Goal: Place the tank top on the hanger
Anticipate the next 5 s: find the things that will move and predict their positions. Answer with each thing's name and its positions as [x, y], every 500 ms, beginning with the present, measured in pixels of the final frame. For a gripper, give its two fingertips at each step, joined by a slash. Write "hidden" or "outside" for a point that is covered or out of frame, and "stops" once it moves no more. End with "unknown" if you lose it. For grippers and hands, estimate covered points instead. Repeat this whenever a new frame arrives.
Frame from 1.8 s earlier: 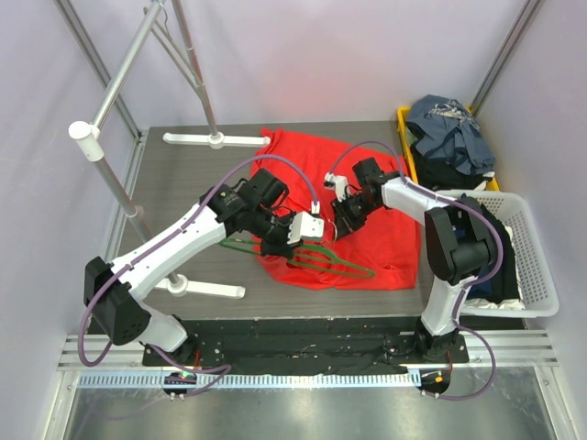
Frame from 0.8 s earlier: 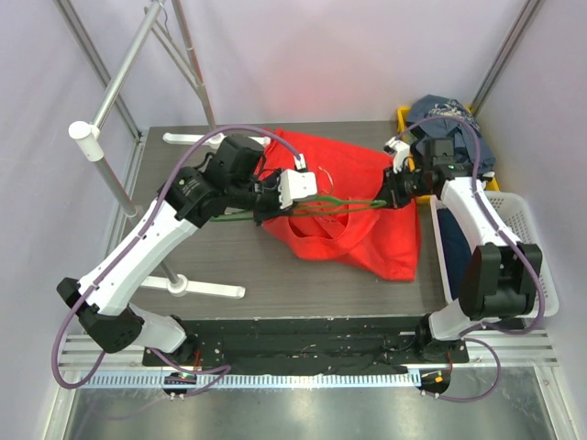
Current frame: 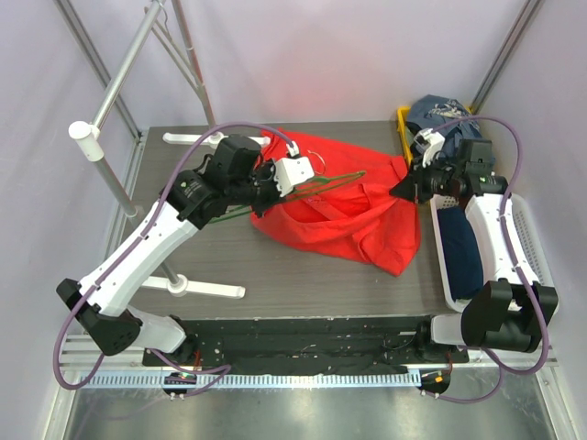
robot's right gripper: [393, 191]/[393, 191] [400, 182]/[400, 182] [402, 172]/[402, 172] [403, 166]/[403, 166] [402, 172]/[402, 172] [393, 169]/[393, 169] [392, 160]/[392, 160] [387, 158]/[387, 158] [396, 170]/[396, 170] [392, 185]/[404, 175] [384, 182]/[399, 167]

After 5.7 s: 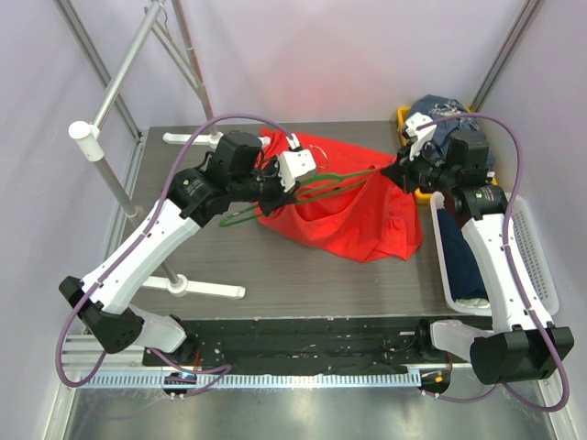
green hanger: [300, 190] [302, 190] [304, 191] [306, 192] [307, 193] [309, 198] [308, 200] [307, 201] [306, 205] [307, 209] [309, 212]
robot's left gripper: [296, 196]/[297, 199] [298, 198]/[299, 200] [300, 198]/[301, 200] [299, 200]/[300, 202] [298, 202]/[299, 204] [299, 205]/[299, 207] [298, 211]/[298, 213] [297, 206]/[297, 209] [298, 214]/[298, 217] [297, 216]/[297, 218] [302, 222]/[302, 224]
robot's right gripper: [384, 170]/[384, 170] [379, 164]/[379, 164] [378, 154]/[378, 154] [382, 156]/[382, 156] [401, 158]/[401, 158] [400, 162]/[400, 162] [381, 170]/[381, 170] [389, 178]/[389, 178] [393, 167]/[393, 167] [395, 165]/[395, 165] [385, 180]/[385, 180]

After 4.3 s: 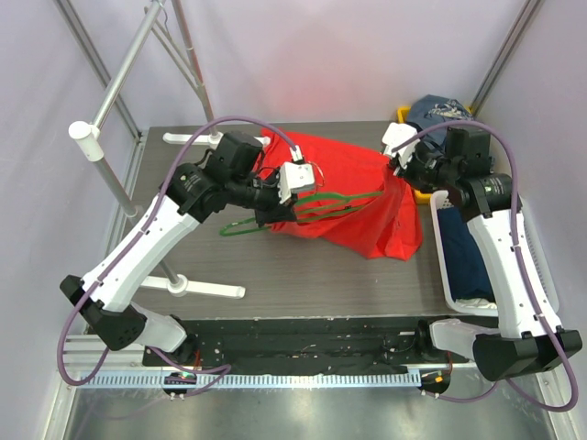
green hanger: [305, 207] [308, 212] [310, 213] [310, 212] [310, 212] [310, 210] [310, 208] [310, 210] [310, 207] [311, 198] [311, 194]
robot's left gripper: [297, 217]/[297, 219] [301, 222]/[301, 224] [300, 219]/[300, 221] [299, 218]/[300, 220] [299, 218]/[299, 220] [300, 216]/[300, 218] [301, 215]/[301, 217] [301, 214]/[301, 217] [301, 215]/[302, 217] [303, 202]/[303, 205] [303, 201]/[304, 203]
robot's right gripper: [392, 164]/[392, 164] [388, 175]/[388, 175] [395, 185]/[395, 185] [401, 193]/[401, 193] [410, 193]/[410, 193] [398, 175]/[398, 175] [387, 180]/[387, 180] [378, 193]/[379, 191] [385, 193]/[396, 167] [381, 207]/[390, 192] [378, 183]/[388, 175]

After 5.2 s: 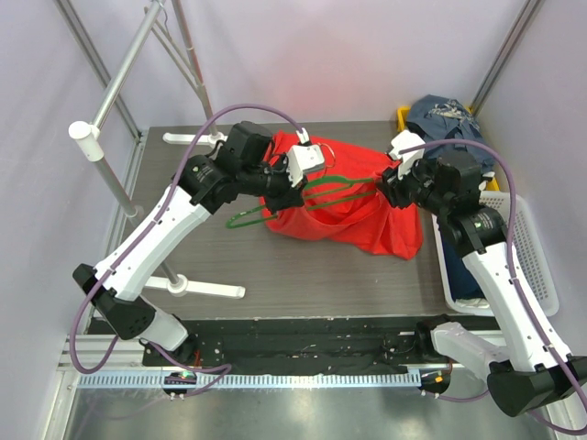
robot's left gripper: [304, 201]/[305, 203] [305, 199]/[306, 201] [305, 199]/[306, 201] [306, 199]/[307, 201] [306, 196]/[307, 198] [306, 196]/[307, 198] [307, 195]/[308, 197] [308, 192]/[309, 194] [307, 192]/[308, 194] [316, 197]/[317, 199] [315, 196]/[316, 198]
robot's right gripper: [377, 183]/[386, 175] [376, 189]/[382, 184] [379, 181]/[379, 181] [365, 189]/[365, 189] [374, 189]/[382, 182] [380, 185]/[389, 178] [382, 178]/[382, 178] [373, 168]/[373, 168] [353, 173]/[353, 173] [329, 182]/[329, 182] [351, 183]/[351, 183]

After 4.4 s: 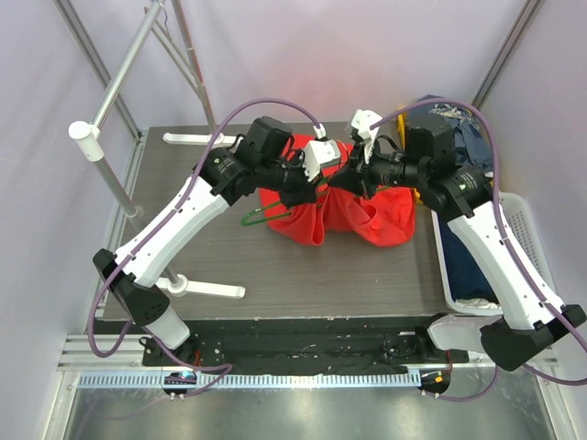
red tank top: [337, 190] [337, 191] [337, 191] [337, 192] [338, 194] [337, 198] [337, 200] [337, 201] [336, 202] [334, 205] [332, 208]
green hanger: [323, 195] [320, 192] [317, 189] [316, 191] [310, 205] [304, 215] stops
robot's left gripper: [316, 197]/[317, 199] [316, 196]/[316, 198] [310, 194]/[311, 196] [308, 197]/[309, 199] [304, 207]/[304, 210] [295, 218]/[295, 220] [293, 220]/[293, 223] [293, 218]/[293, 220] [291, 214]/[291, 219] [278, 165]/[288, 208] [268, 133]/[280, 187]
robot's right gripper: [329, 180]/[329, 180] [348, 184]/[348, 184] [355, 190]/[355, 189] [360, 188]/[375, 155] [391, 212]/[408, 174] [389, 235]/[394, 209] [384, 232]/[385, 227] [383, 237]/[384, 231] [381, 237]/[381, 237] [378, 240]/[379, 239] [376, 247]/[376, 247]

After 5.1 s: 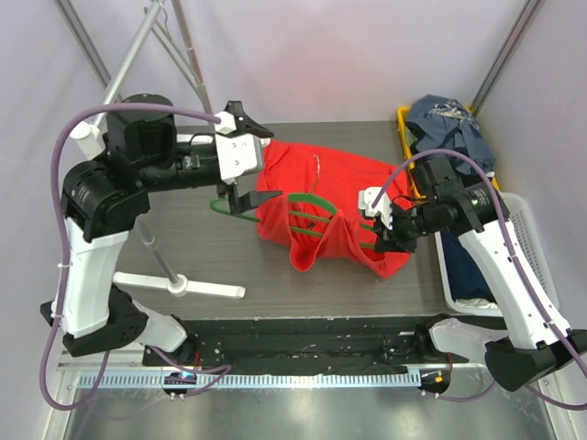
green hanger: [299, 216] [299, 218] [300, 220] [300, 221] [302, 215] [304, 209] [305, 204] [305, 200] [304, 196] [297, 189] [279, 178]
robot's left gripper: [275, 137]/[284, 191] [322, 156]/[319, 203] [322, 163]/[319, 200] [321, 170]/[319, 191] [320, 162]/[321, 182] [318, 149]/[326, 166] [307, 141]/[320, 153] [299, 138]/[313, 148] [285, 129]/[315, 149] [268, 100]/[303, 135] [243, 156]/[258, 206]
robot's right gripper: [375, 248]/[375, 247] [373, 253]/[373, 252] [375, 256]/[375, 255] [376, 252]/[376, 252] [376, 252]/[376, 251] [376, 246]/[377, 245] [375, 237]/[375, 237] [373, 234]/[373, 233] [371, 234]/[371, 233] [370, 231]/[370, 230] [351, 216]/[351, 216]

